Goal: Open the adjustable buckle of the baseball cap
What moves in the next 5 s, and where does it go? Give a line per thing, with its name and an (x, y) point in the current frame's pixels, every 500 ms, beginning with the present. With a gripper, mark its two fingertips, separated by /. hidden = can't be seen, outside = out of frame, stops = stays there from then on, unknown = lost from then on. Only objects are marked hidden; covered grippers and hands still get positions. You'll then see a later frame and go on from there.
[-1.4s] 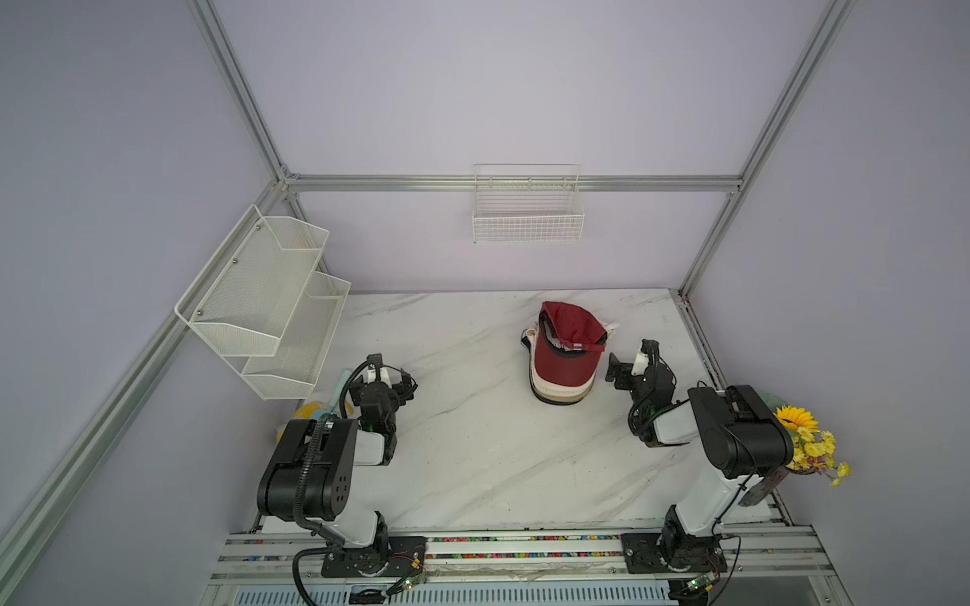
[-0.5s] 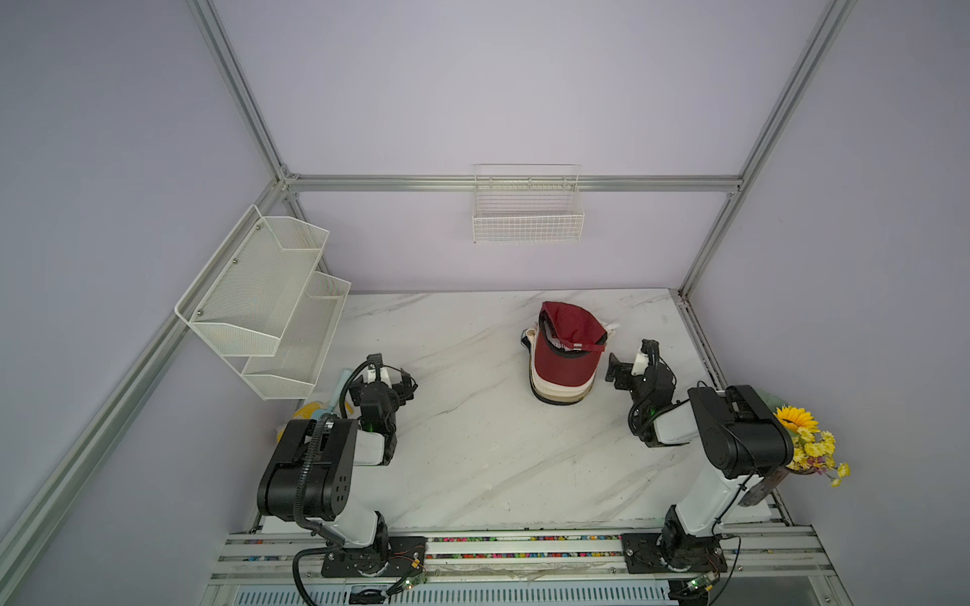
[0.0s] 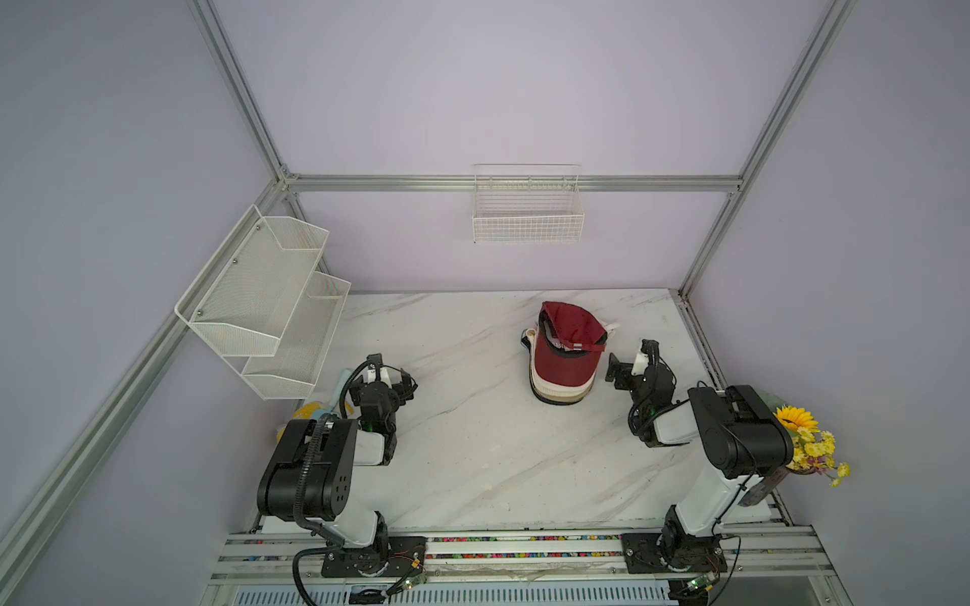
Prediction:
robot's left gripper: (364, 377)/(401, 371) (364, 377)/(401, 371) (363, 376)/(401, 371) (376, 330)/(415, 328) (457, 295)/(488, 300) (500, 277)/(523, 286) (535, 279)/(555, 290) (500, 275)/(528, 294) (508, 300)/(534, 318) (525, 308)/(548, 321) (550, 319)/(574, 335)
robot's right gripper: (612, 355)/(646, 358) (623, 352)/(658, 358) (647, 291)/(684, 305) (631, 312)/(662, 326) (607, 303)/(626, 307) (595, 320)/(617, 324) (593, 322)/(614, 326) (591, 322)/(611, 325) (584, 324)/(605, 326) stops

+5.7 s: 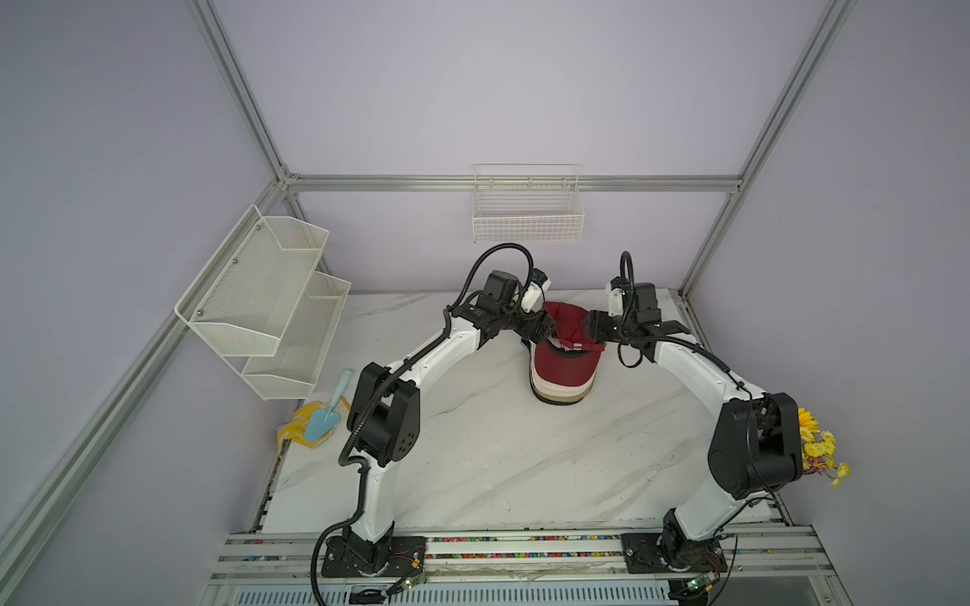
red baseball cap: (570, 342) (567, 342) (560, 335) (551, 318) (544, 307) (524, 316) (513, 326) (510, 325) (506, 321) (500, 351) (512, 348)
robot's left gripper: (530, 308)/(557, 326) (532, 315)/(550, 326) (537, 317)/(538, 318) (533, 301)/(534, 301) (524, 290)/(525, 290) (507, 301)/(509, 301) (501, 304)/(503, 305) (497, 309)/(498, 310) (474, 313)/(509, 330) (477, 297)/(513, 320) (498, 308)/(504, 312)
robot's right gripper: (582, 323)/(603, 325) (579, 314)/(599, 316) (580, 312)/(599, 314) (578, 311)/(597, 313) (580, 305)/(601, 307) (537, 341)/(562, 328) (513, 341)/(540, 323) (518, 316)/(521, 314) (521, 295)/(522, 294) (503, 312)/(504, 311) (504, 315)/(505, 314)

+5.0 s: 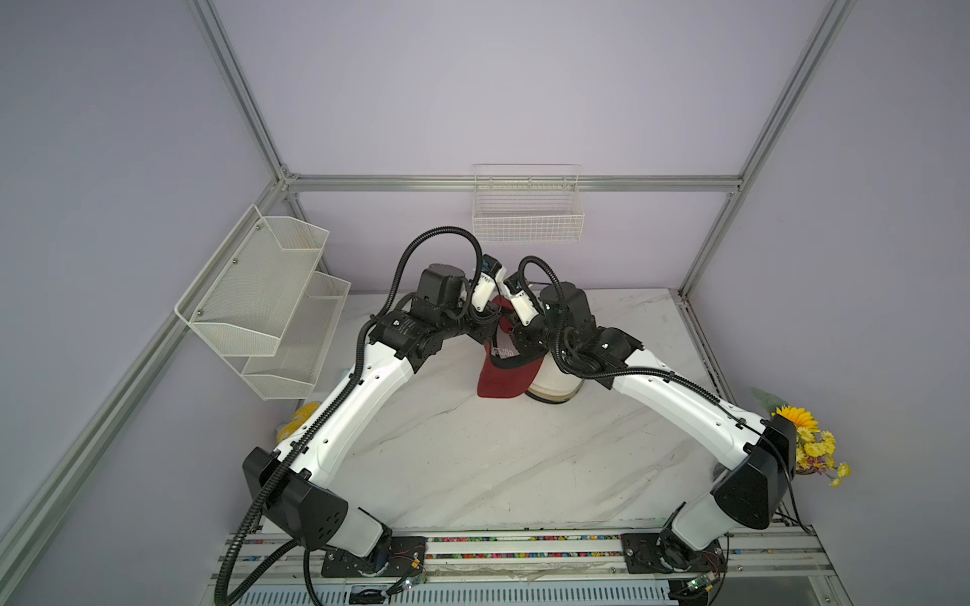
red baseball cap: (512, 348) (508, 346) (505, 343) (502, 341) (502, 339) (503, 338) (532, 325) (523, 338) (503, 356) stops
robot's left gripper: (498, 308)/(504, 312) (504, 310)/(505, 311) (504, 303)/(505, 303) (503, 295)/(504, 295) (501, 292)/(501, 293) (500, 291)/(500, 291) (475, 306)/(512, 326) (484, 298)/(516, 320) (510, 315)/(523, 324) (515, 318)/(525, 325) (517, 320)/(526, 326)
robot's right gripper: (504, 315)/(505, 314) (497, 329)/(520, 309) (531, 344)/(558, 323) (531, 355)/(559, 336) (527, 346)/(550, 332) (540, 335)/(541, 334) (555, 308)/(556, 308) (526, 319)/(526, 319) (514, 325)/(515, 325) stops

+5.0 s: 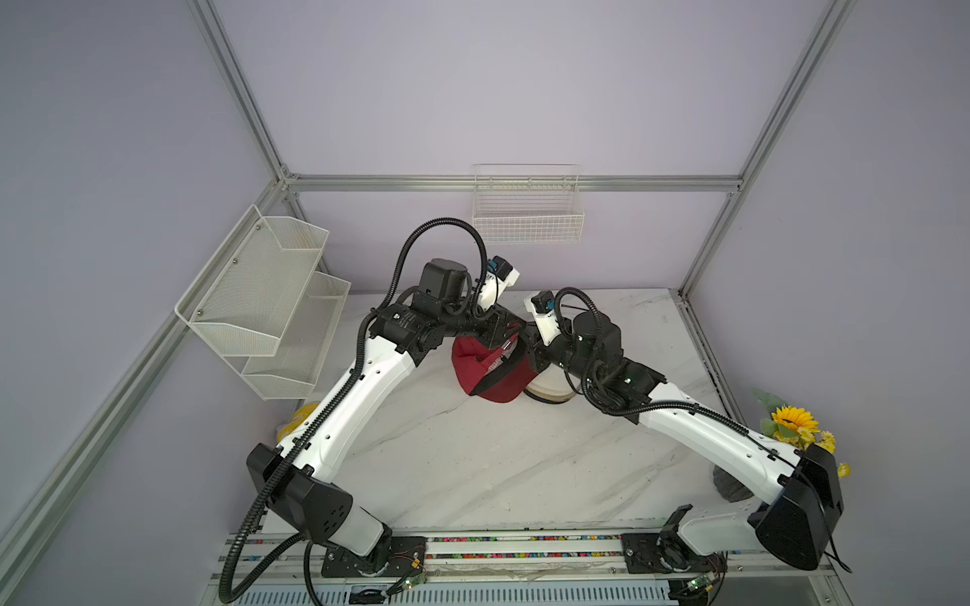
red baseball cap: (497, 361) (499, 365) (499, 362) (508, 356) (525, 344) (529, 333) (523, 322) (522, 314) (523, 311) (520, 315) (512, 326)
robot's left gripper: (517, 320)/(526, 326) (524, 325)/(524, 325) (520, 323)/(521, 323) (509, 316)/(509, 317) (504, 327)/(504, 328) (488, 330)/(503, 338) (464, 309)/(500, 330) (474, 308)/(508, 330) (481, 296)/(511, 315) (498, 299)/(500, 301) (499, 301)/(500, 302)
robot's right gripper: (515, 327)/(515, 326) (516, 329)/(516, 328) (518, 326)/(519, 326) (529, 321)/(531, 320) (537, 316)/(538, 316) (541, 293)/(542, 293) (538, 274)/(539, 274) (526, 273)/(526, 273) (518, 276)/(519, 276) (518, 276)/(518, 276) (513, 293)/(521, 289)

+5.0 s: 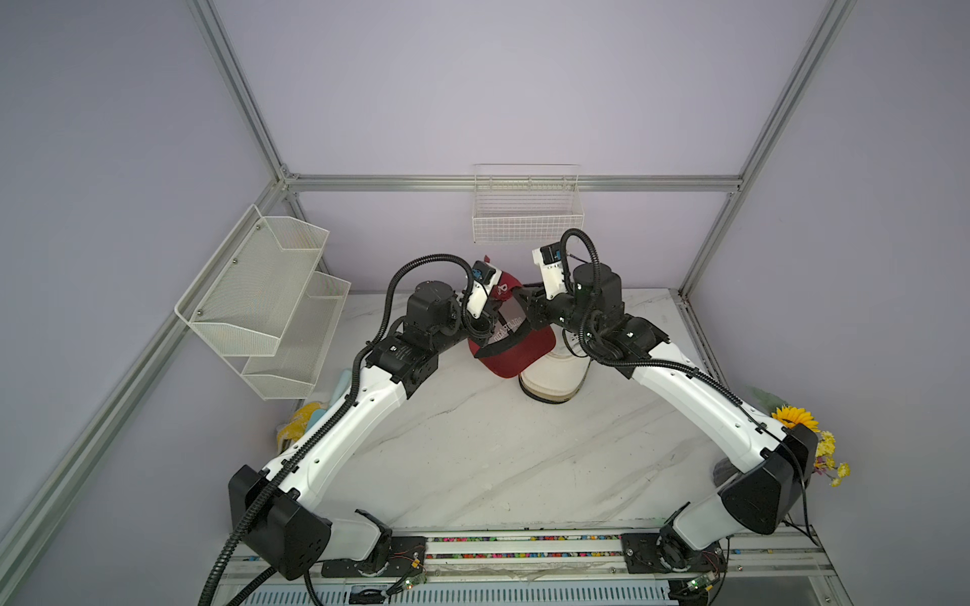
red baseball cap: (512, 326) (509, 338) (511, 341) (511, 348) (514, 353) (514, 355) (544, 297) (521, 333) (507, 344) (494, 350) (506, 348)
robot's left gripper: (499, 301)/(500, 302) (502, 304)/(503, 305) (503, 312)/(504, 313) (500, 319)/(501, 320) (502, 323)/(503, 324) (501, 326)/(503, 327) (484, 321)/(514, 346) (496, 267)/(530, 294) (501, 268)/(532, 290) (514, 277)/(516, 278) (509, 289)/(510, 289)
robot's right gripper: (513, 293)/(521, 289) (505, 298)/(511, 295) (510, 293)/(511, 292) (513, 295)/(513, 295) (518, 298)/(519, 297) (520, 301)/(520, 301) (539, 279)/(539, 279) (523, 294)/(523, 294) (510, 303)/(510, 303) (508, 304)/(509, 304) (513, 297)/(514, 297)

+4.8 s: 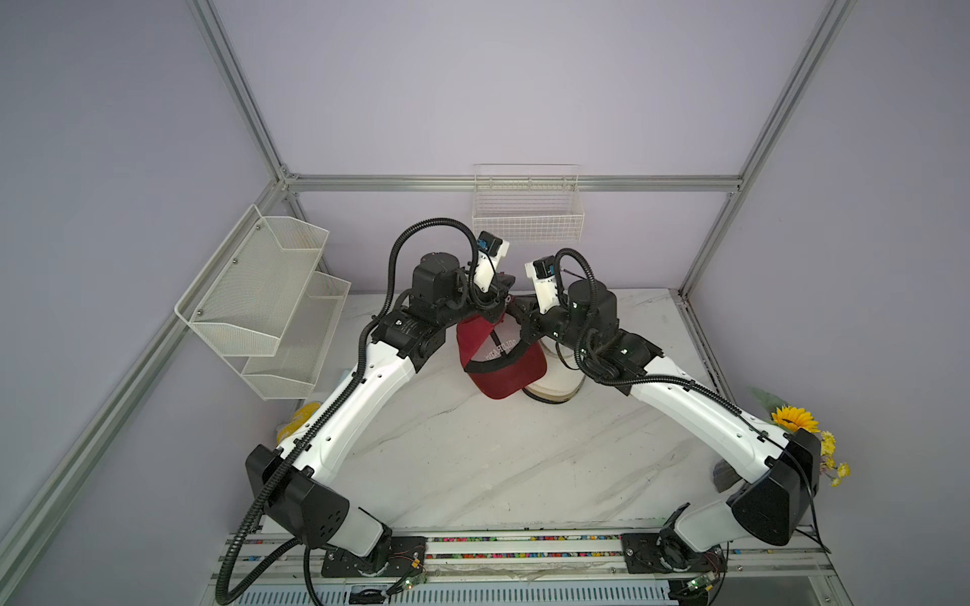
red baseball cap: (500, 348) (515, 347) (515, 320) (515, 323) (510, 329) (509, 329) (514, 326) (516, 329) stops
robot's left gripper: (513, 279)/(514, 280) (504, 295)/(505, 295) (481, 279)/(515, 299) (489, 287)/(515, 305) (495, 284)/(515, 298) (508, 289)/(511, 292) (509, 291)/(509, 292) (508, 295)/(508, 295) (508, 295)/(509, 296) (511, 300)/(511, 300) (511, 306)/(511, 306)
robot's right gripper: (510, 300)/(511, 299) (511, 298)/(511, 297) (522, 284)/(523, 283) (521, 279)/(521, 279) (517, 282)/(517, 281) (516, 283)/(517, 282) (520, 284)/(521, 283) (519, 289)/(529, 285) (513, 294)/(526, 289) (517, 287)/(517, 287) (521, 279)/(522, 279)

